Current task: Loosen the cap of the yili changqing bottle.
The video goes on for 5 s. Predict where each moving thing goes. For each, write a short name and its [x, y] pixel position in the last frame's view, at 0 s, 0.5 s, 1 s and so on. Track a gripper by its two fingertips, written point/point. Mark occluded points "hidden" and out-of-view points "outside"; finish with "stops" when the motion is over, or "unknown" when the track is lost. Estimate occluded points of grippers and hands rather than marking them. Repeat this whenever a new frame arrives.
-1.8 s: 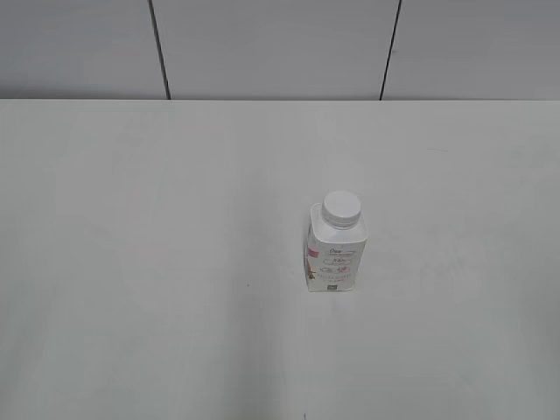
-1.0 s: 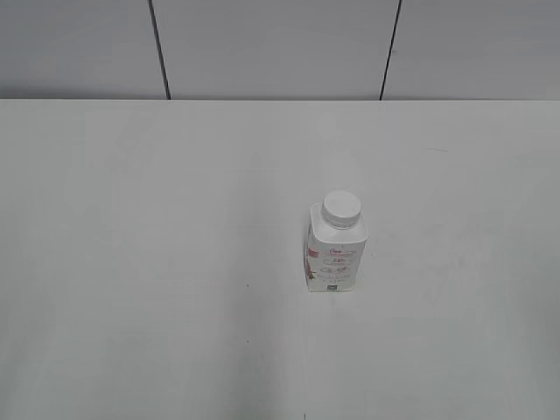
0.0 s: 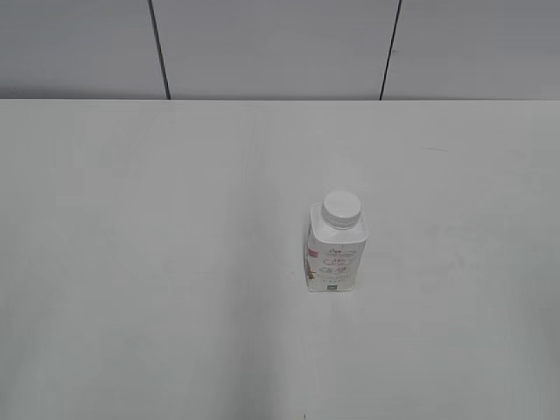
robot's left gripper: outside outside outside outside outside outside/[11, 125] [121, 160]/[149, 182] [225, 191]/[238, 231] [301, 183]/[312, 230] [325, 181]/[336, 226] [343, 205]/[355, 251]

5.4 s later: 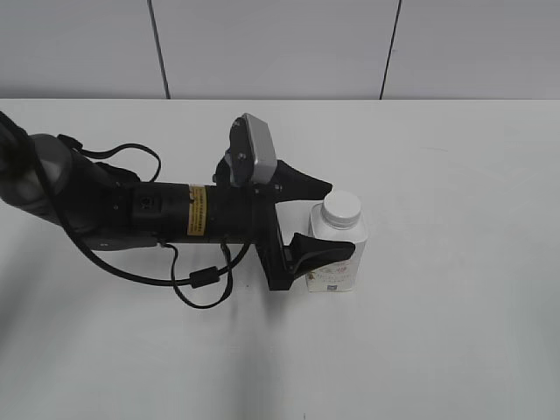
robot's right gripper: outside outside outside outside outside outside [452, 137]/[492, 131] [372, 173]/[407, 157] [343, 194]/[378, 181] [330, 200]/[363, 186] [320, 209]/[349, 191]

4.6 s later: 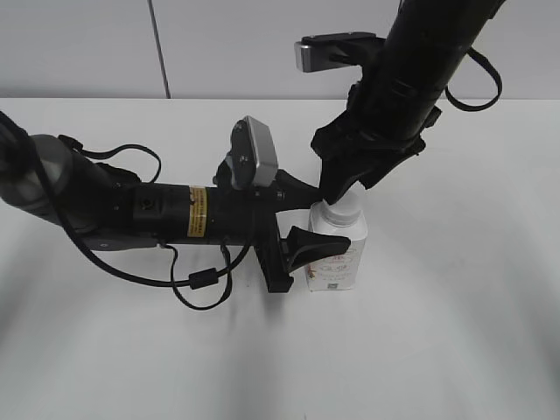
robot's right gripper: [327, 197]/[358, 183] [322, 209]/[351, 190] [323, 217]/[351, 198] [328, 220]/[352, 204] [342, 227]/[340, 200] [344, 226]/[324, 199] [330, 222]/[311, 187] [334, 182]/[334, 139] [319, 176]/[360, 160] [319, 202]/[361, 187] [320, 216]/[359, 202]

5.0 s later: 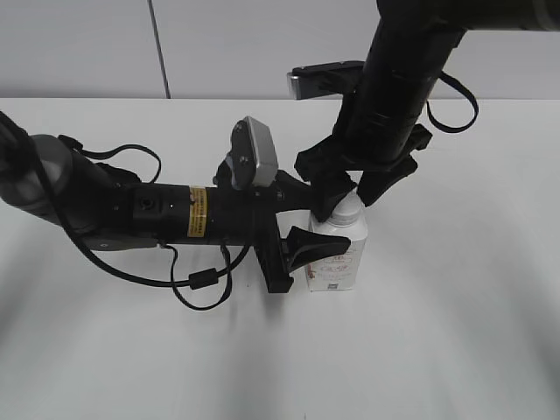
robot's right gripper: [320, 216]/[359, 202] [328, 219]/[355, 206] [344, 227]/[339, 199] [341, 225]/[334, 195] [344, 210]/[337, 170] [363, 179]/[375, 141] [331, 178]/[378, 171] [319, 203]/[364, 197] [315, 205]/[359, 199] [326, 218]/[359, 213] [336, 228]/[350, 206]

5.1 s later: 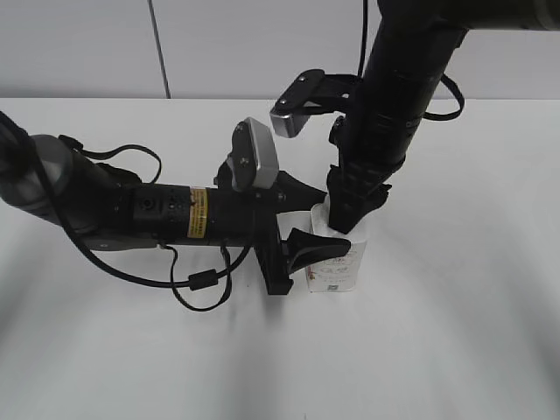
white bottle cap: [343, 206] [339, 189] [334, 172] [402, 130] [455, 152] [462, 204] [455, 206] [448, 221] [443, 227] stops
robot's left gripper: [340, 212]/[350, 245] [339, 210]/[349, 243] [338, 209]/[348, 241] [338, 209]/[348, 241] [338, 209]/[348, 241] [338, 209]/[348, 241] [338, 209]/[348, 241] [338, 209]/[348, 241] [338, 210]/[348, 242] [323, 208]/[333, 252] [278, 197]/[282, 240]
robot's right gripper: [340, 229]/[346, 205] [344, 224]/[334, 196] [339, 194]/[329, 167] [389, 148]/[395, 128] [462, 183]/[475, 171] [442, 220]/[467, 213] [437, 216]/[462, 212] [431, 230]/[456, 227] [422, 230]/[460, 228] [424, 227]/[462, 224] [435, 188]/[476, 185]

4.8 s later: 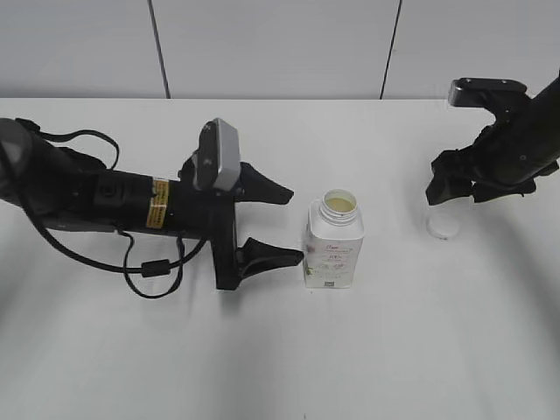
robot's left gripper: [297, 208]/[303, 253] [239, 165]/[250, 203] [116, 119]/[149, 145] [60, 59]/[105, 81] [15, 46]/[63, 63] [11, 85]/[62, 91] outside outside outside outside outside
robot's right gripper: [431, 201]/[471, 198] [446, 168]/[487, 160] [455, 145]/[497, 133] [461, 79]/[506, 73] [498, 40]/[547, 33] [550, 51]/outside outside outside outside outside outside

